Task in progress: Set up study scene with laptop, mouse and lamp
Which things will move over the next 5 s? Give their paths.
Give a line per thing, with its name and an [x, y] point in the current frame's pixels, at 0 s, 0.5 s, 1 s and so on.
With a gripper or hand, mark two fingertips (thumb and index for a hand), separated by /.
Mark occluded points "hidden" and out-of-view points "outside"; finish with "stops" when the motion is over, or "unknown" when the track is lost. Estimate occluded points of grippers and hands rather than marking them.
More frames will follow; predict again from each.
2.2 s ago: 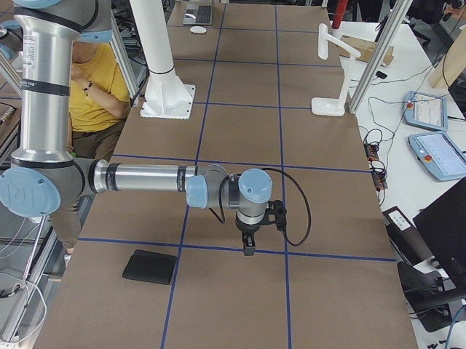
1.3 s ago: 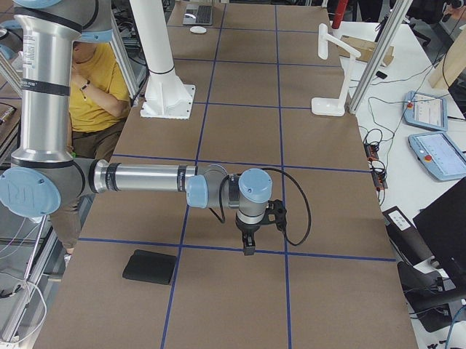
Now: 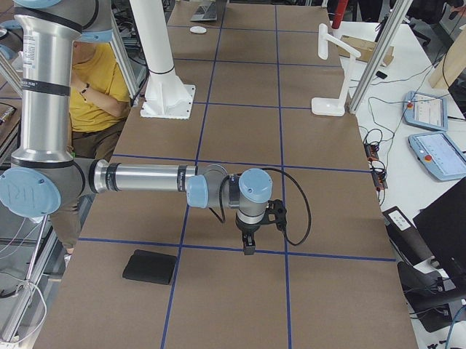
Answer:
open grey laptop: [205, 11] [220, 11] [235, 12] [250, 27] [265, 41] [269, 55] [268, 69] [267, 80] [269, 86] [273, 89] [275, 91]
human hand on the right: [67, 68]/[59, 71] [67, 70]/[59, 73] [67, 72]/[58, 76] [64, 80]/[56, 85] [61, 88]/[53, 94] [58, 98]/[52, 105] [57, 108]/[50, 116] [55, 116]/[49, 124] stops
robot's left gripper: outside outside outside outside outside [279, 19]/[279, 18] [277, 33]/[277, 33] [282, 42]/[283, 42] [283, 52]/[284, 52] [286, 59]/[287, 59] [288, 64]/[289, 63]
robot's right gripper: [244, 225]/[247, 250] [244, 225]/[247, 250] [243, 225]/[246, 250] [242, 228]/[244, 253] [241, 231]/[243, 256] stops

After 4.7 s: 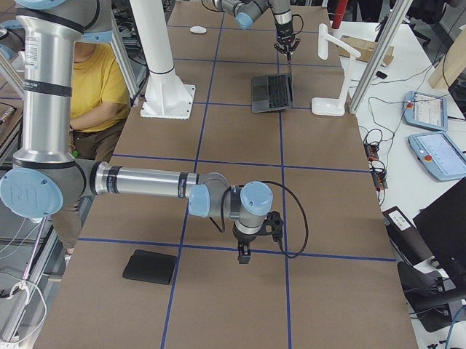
robot's left gripper: [288, 61]/[289, 61] [289, 65]/[290, 64] [290, 67]/[291, 66] [290, 67]/[292, 66] [282, 66]/[299, 61] [274, 55]/[291, 51] [258, 39]/[272, 38] [255, 19]/[261, 22] outside/[258, 2] outside outside
robot's right gripper: [239, 233]/[241, 258] [239, 233]/[241, 258] [239, 233]/[241, 258] [239, 233]/[241, 258] [239, 233]/[241, 258] [239, 233]/[241, 258] [239, 233]/[241, 258] [240, 230]/[243, 255] [243, 220]/[247, 244] [239, 229]/[240, 255] [231, 258]/[226, 286]

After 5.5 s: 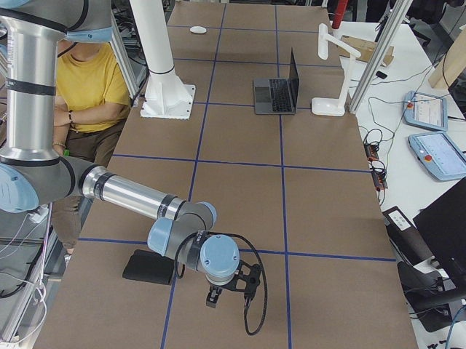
green-handled reacher stick: [49, 225] [55, 222] [61, 218] [65, 216] stops
human hand on the left: [63, 159]/[59, 167] [66, 159]/[62, 167] [69, 159]/[64, 167] [71, 160]/[67, 167] [74, 161]/[69, 168] [76, 161]/[72, 169] stops
robot's right gripper: [224, 268]/[214, 297] [230, 269]/[207, 289] [219, 272]/[191, 278] [202, 278]/[174, 280] [187, 280]/[162, 277] [179, 278]/[156, 275] [175, 277]/[154, 273] [172, 280]/[152, 277] [176, 281]/[158, 280] stops

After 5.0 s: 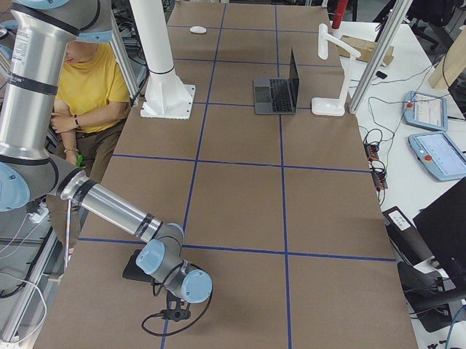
black mouse pad: [150, 267] [149, 266] [149, 266] [157, 263] [164, 261] [197, 248] [241, 230] [272, 206] [292, 177] [288, 159] [282, 142]
human hand on the left: [77, 162]/[74, 169] [77, 162]/[74, 169] [77, 162]/[73, 169] [77, 162]/[73, 169] [77, 162]/[73, 169] [77, 164]/[73, 171] [77, 166]/[74, 173] [78, 168]/[76, 175] [79, 170]/[79, 178] stops
robot's right gripper: [174, 280]/[159, 280] [170, 281]/[156, 281] [168, 280]/[158, 281] [166, 279]/[166, 279] [175, 273]/[175, 273] [201, 247]/[201, 247] [240, 221]/[240, 221] [277, 187]/[277, 187] [293, 150]/[292, 150] [290, 127]/[290, 127] [281, 115]/[281, 115]

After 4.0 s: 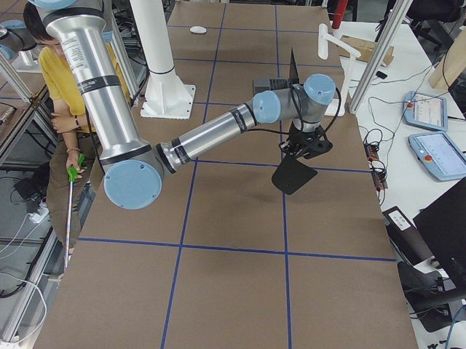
black mouse pad: [293, 174] [287, 158] [282, 141] [275, 129] [265, 129] [261, 130] [263, 131] stops
robot's right gripper: [293, 147]/[293, 147] [290, 126]/[290, 126] [280, 115]/[280, 115] [264, 109]/[264, 110] [258, 114]/[258, 114] [272, 121]/[272, 121] [280, 122]/[280, 122] [279, 123]/[279, 123] [284, 120]/[274, 123] [288, 118]/[275, 128] [289, 129]/[285, 143]

